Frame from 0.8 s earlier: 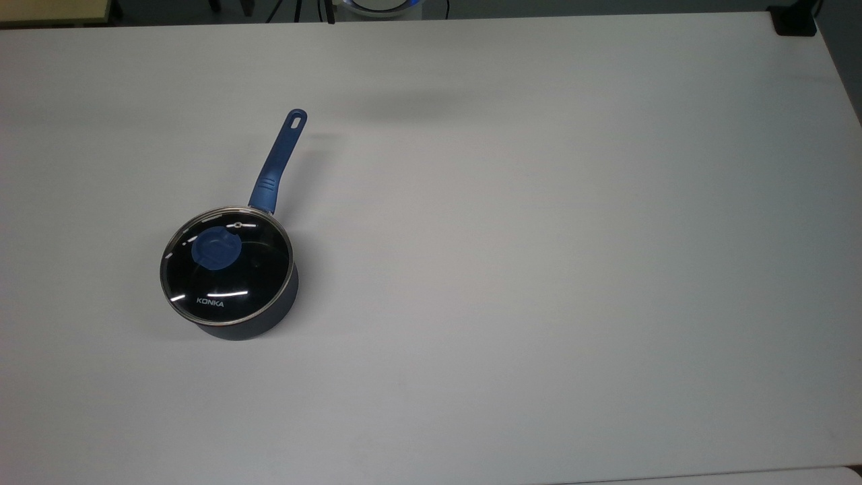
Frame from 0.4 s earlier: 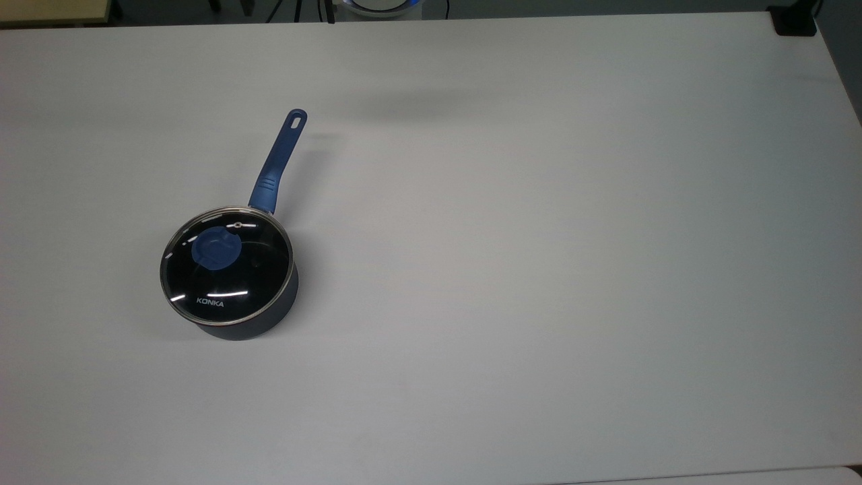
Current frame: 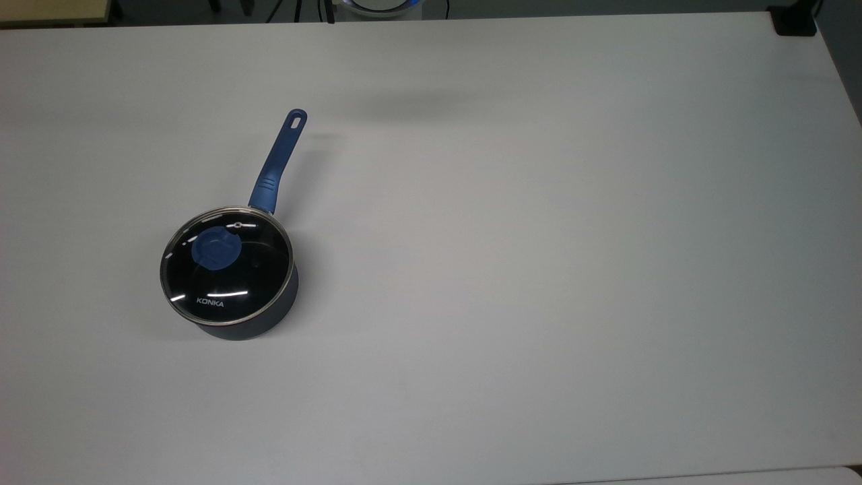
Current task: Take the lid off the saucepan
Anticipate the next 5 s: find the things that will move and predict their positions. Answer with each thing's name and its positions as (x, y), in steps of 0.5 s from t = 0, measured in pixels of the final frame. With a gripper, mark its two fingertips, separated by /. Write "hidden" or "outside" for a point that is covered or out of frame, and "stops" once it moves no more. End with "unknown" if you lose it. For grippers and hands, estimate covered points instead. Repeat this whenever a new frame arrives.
glass lid with blue knob: (226, 264) (226, 264) (226, 264) (226, 264) (226, 264) (221, 263) (218, 263) (214, 254) (261, 219) (395, 144) (407, 117)
gripper: (251, 15)/(326, 19) (232, 15)/(306, 21) (184, 136)/(251, 155) (197, 221)/(251, 250) (199, 230)/(251, 261) (193, 245)/(230, 271) (192, 247)/(227, 271) (181, 243)/(216, 268) (227, 201)/(267, 223) (376, 129)/(423, 140) (389, 114)/(430, 119)

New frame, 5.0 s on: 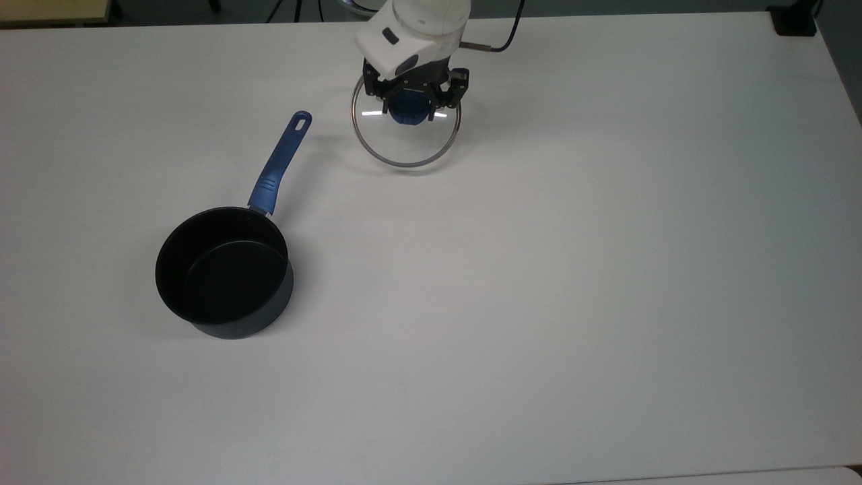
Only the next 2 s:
glass lid with blue knob: (407, 117) (403, 134) (401, 145) stops
gripper: (389, 114)/(430, 119) (387, 122)/(426, 125) (372, 118)/(429, 124) (330, 81)/(396, 94) (233, 25)/(306, 41)

